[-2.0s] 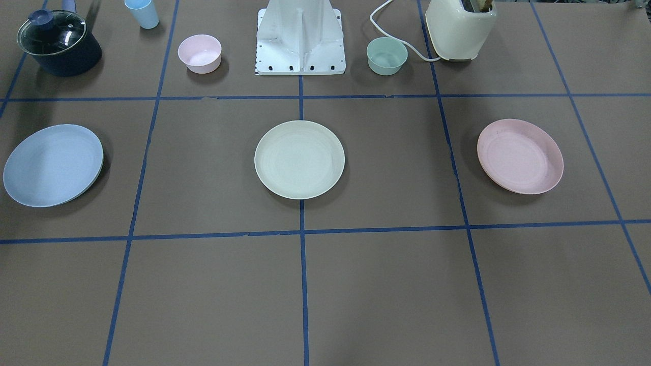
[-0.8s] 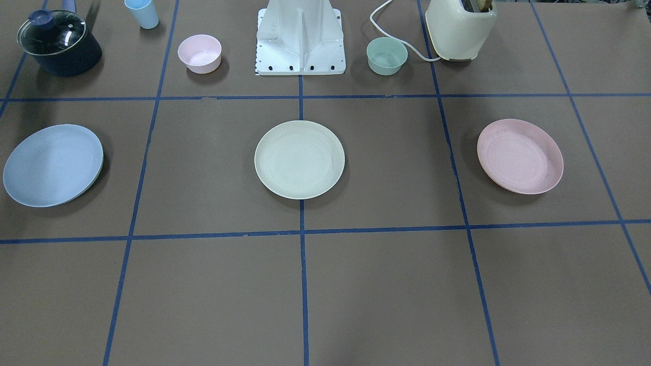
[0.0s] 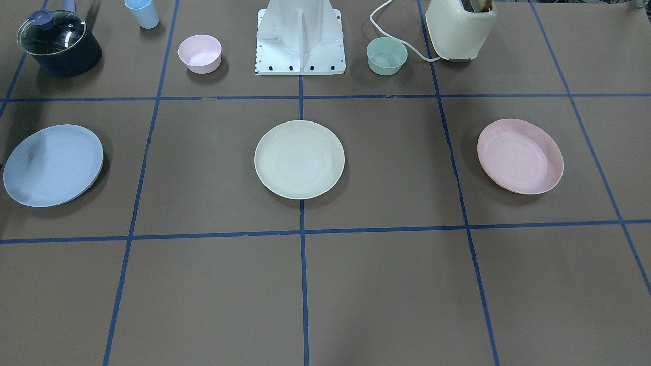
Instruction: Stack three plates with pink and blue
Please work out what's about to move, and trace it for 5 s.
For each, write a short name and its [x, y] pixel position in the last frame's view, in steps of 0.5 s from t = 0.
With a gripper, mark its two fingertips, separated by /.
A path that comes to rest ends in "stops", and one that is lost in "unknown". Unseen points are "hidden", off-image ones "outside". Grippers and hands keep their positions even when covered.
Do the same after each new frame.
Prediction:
blue plate: [53, 165] [53, 165] [53, 165] [53, 165] [52, 165] [52, 166] [56, 164] [63, 161] [66, 159] stops
robot's left gripper: outside outside outside outside outside outside outside outside/[642, 129] [650, 157]/[616, 148] [606, 162]/[576, 153] [580, 158]/[555, 150]
robot's right gripper: outside [4, 164]/outside [15, 162]/outside [15, 163]/outside [8, 165]/outside [13, 163]/outside [13, 162]/outside [12, 160]/[9, 160] [14, 155]/[13, 155] stops

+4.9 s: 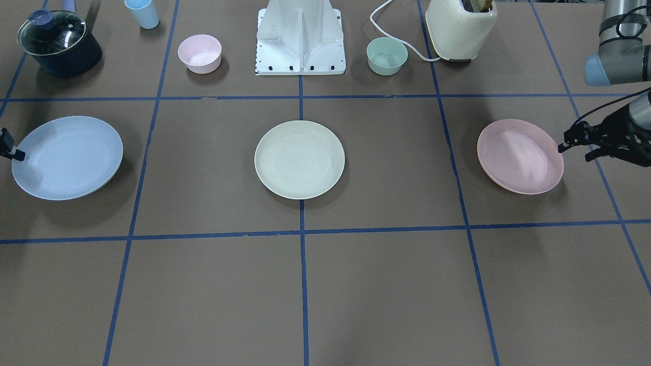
blue plate: [67, 158] [67, 157] [67, 156] [67, 156] [69, 155] [70, 155] [72, 155] [75, 158] [78, 160] [82, 161] [85, 162]
pink plate: [520, 157] [518, 156] [517, 155] [516, 155] [469, 153] [419, 152] [373, 152] [335, 153] [298, 153] stops
robot's left gripper: [583, 159]/[558, 150] [571, 163]/[552, 157] [564, 164]/[549, 159] [553, 161]/[549, 160] [531, 156]/[530, 156] [485, 156]/[484, 155] [400, 152]/[399, 152] [354, 151]/[352, 151] [337, 156]/[336, 156] stops

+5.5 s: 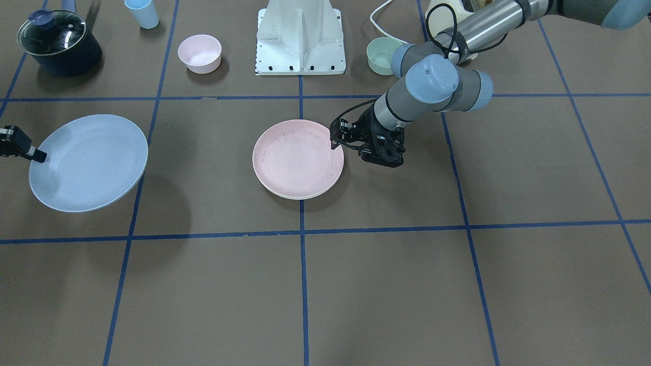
blue plate: [88, 163] [160, 170] [225, 172] [271, 163] [289, 157] [298, 154] stops
robot's left gripper: [356, 153]/[333, 147] [394, 150]/[363, 140] [443, 159]/[412, 147] [454, 162]/[422, 150] [454, 163]/[423, 151] [454, 163]/[423, 151] [454, 162]/[422, 150] [454, 162]/[423, 150] [468, 165]/[436, 152] [540, 162]/[505, 147] outside/[621, 140]
robot's right gripper: [36, 153]/[35, 153] [98, 159]/[97, 159] [183, 159]/[182, 159] [231, 146]/[230, 146] [252, 141]/[250, 141] [253, 140]/[252, 139] [254, 139]/[253, 138] [259, 140]/[244, 138] [230, 147]/[202, 143] [105, 160]/[72, 160] outside

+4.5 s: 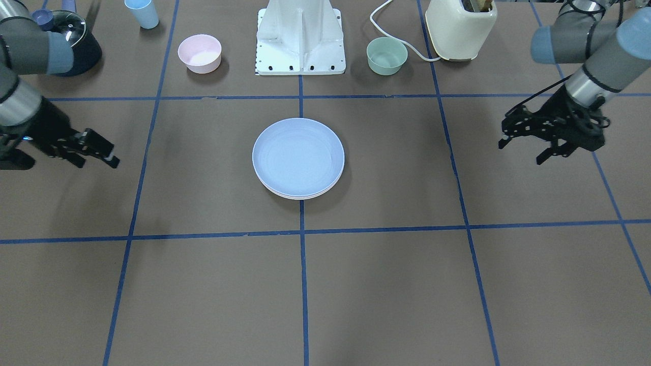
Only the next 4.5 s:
robot's left gripper: [535, 162]/[501, 148] outside/[616, 140] outside outside outside outside outside outside outside outside
robot's right gripper: [110, 161]/[78, 160] outside outside outside outside stops

